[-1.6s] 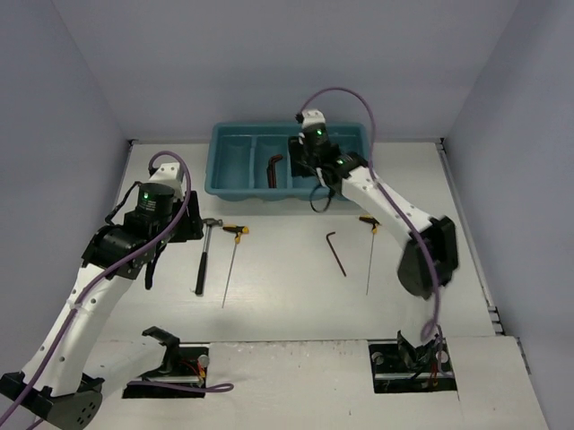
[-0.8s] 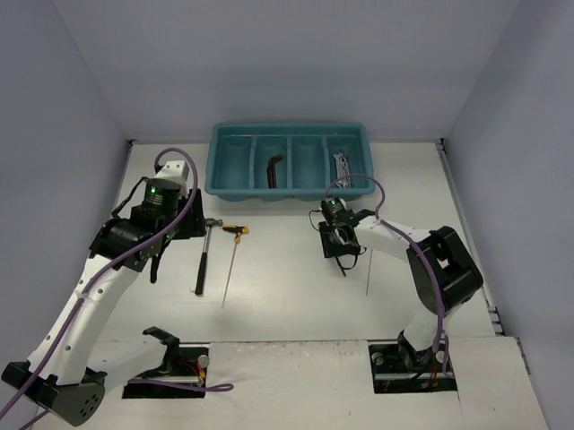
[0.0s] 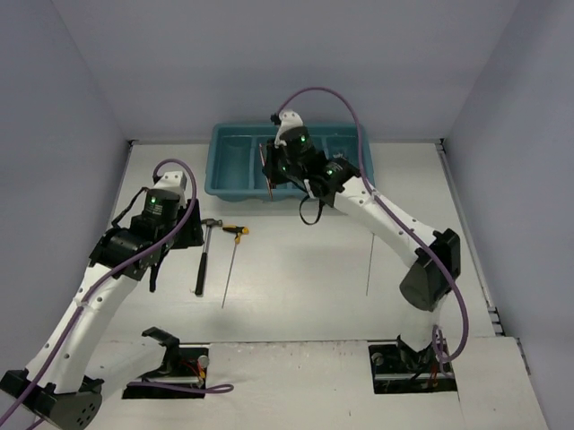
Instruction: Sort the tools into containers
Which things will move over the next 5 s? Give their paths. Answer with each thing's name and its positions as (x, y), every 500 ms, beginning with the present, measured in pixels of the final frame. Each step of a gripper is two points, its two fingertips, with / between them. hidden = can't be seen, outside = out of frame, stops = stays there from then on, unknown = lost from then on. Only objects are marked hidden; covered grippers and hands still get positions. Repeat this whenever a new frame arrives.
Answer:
hammer with black handle: (205, 254) (205, 254) (205, 254) (205, 254) (205, 254) (199, 259) (200, 191) (215, 169) (227, 165) stops
robot's left gripper: (178, 233)/(199, 232) (179, 256)/(199, 254) (186, 266)/(204, 265) (194, 267)/(206, 267) (203, 241)/(211, 241) (201, 241)/(204, 241) (196, 176)/(199, 176) (217, 153)/(220, 152) (228, 154)/(231, 155) (229, 155)/(237, 155) (220, 136)/(239, 136)
robot's right gripper: (265, 170)/(268, 170) (265, 168)/(268, 168) (267, 159)/(280, 157) (313, 187)/(329, 183) (327, 207)/(344, 203) (329, 211)/(346, 207) (329, 211)/(346, 208) (330, 214)/(346, 211) (330, 216)/(347, 213) (332, 220)/(349, 218) (346, 223)/(364, 224)

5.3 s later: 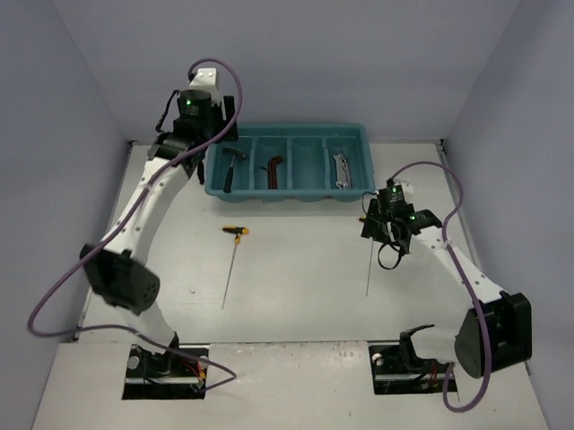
yellow and black T-handle key: (370, 244) (370, 244) (368, 242) (345, 228) (315, 178) (308, 155) (312, 159) stops
yellow and black T-handle key: (233, 253) (233, 253) (233, 253) (233, 253) (233, 253) (233, 253) (233, 253) (233, 253) (234, 253) (239, 252) (269, 206)
robot's left gripper: (207, 128)/(233, 127) (183, 217)/(212, 217) (171, 235)/(201, 234) (175, 230)/(205, 231) (180, 230)/(209, 231) (185, 239)/(214, 239) (194, 250)/(221, 249) (203, 252)/(229, 250) (220, 249)/(239, 248) (240, 233)/(244, 233) (269, 202)/(272, 202)
robot's right gripper: (366, 233)/(383, 237) (368, 233)/(381, 237) (370, 226)/(374, 228) (340, 227)/(344, 227) (306, 148)/(311, 148) (310, 155)/(314, 156) (307, 152)/(315, 154) (323, 156)/(333, 157) (348, 184)/(360, 184) (356, 201)/(368, 202) (360, 206)/(373, 207)

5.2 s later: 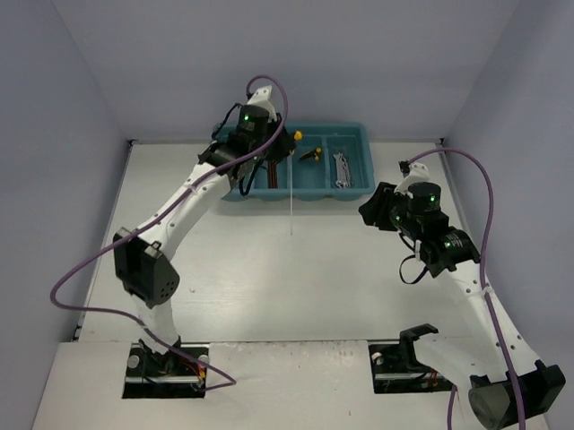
yellow and black T-handle key: (290, 167) (314, 168) (307, 163) (305, 167) (305, 166) hidden (306, 160) (310, 158) stops
robot's left gripper: (291, 147)/(293, 146) (312, 151)/(314, 150) (300, 156)/(312, 152) (294, 151)/(310, 145) (236, 178)/(260, 176) (174, 223)/(202, 220) (168, 225)/(196, 224) (168, 225)/(197, 224) (168, 226)/(197, 225) (158, 217)/(190, 216) (84, 209)/(133, 201)
robot's right gripper: (361, 208)/(374, 210) (360, 213)/(373, 215) (360, 218)/(374, 219) (355, 213)/(369, 215) (310, 204)/(323, 206) (282, 204)/(295, 206) (292, 203)/(294, 203) (315, 196)/(318, 197) (315, 190)/(322, 191) (331, 175)/(349, 175) (410, 177)/(455, 185)

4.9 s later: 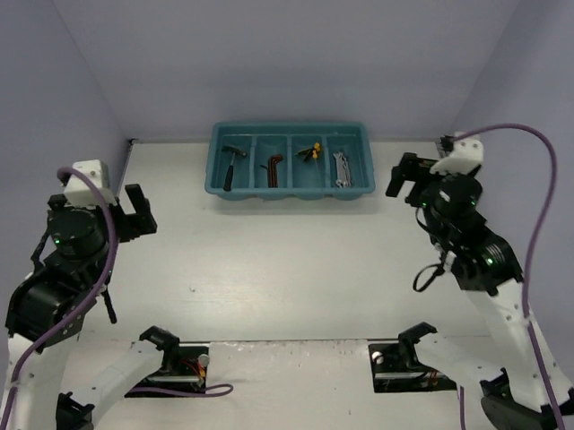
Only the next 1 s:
robot's left gripper: (101, 207)/(147, 201) (69, 216)/(120, 206) (92, 207)/(140, 199)
robot's right gripper: (394, 169)/(434, 174) (449, 198)/(495, 216) (448, 197)/(496, 212)

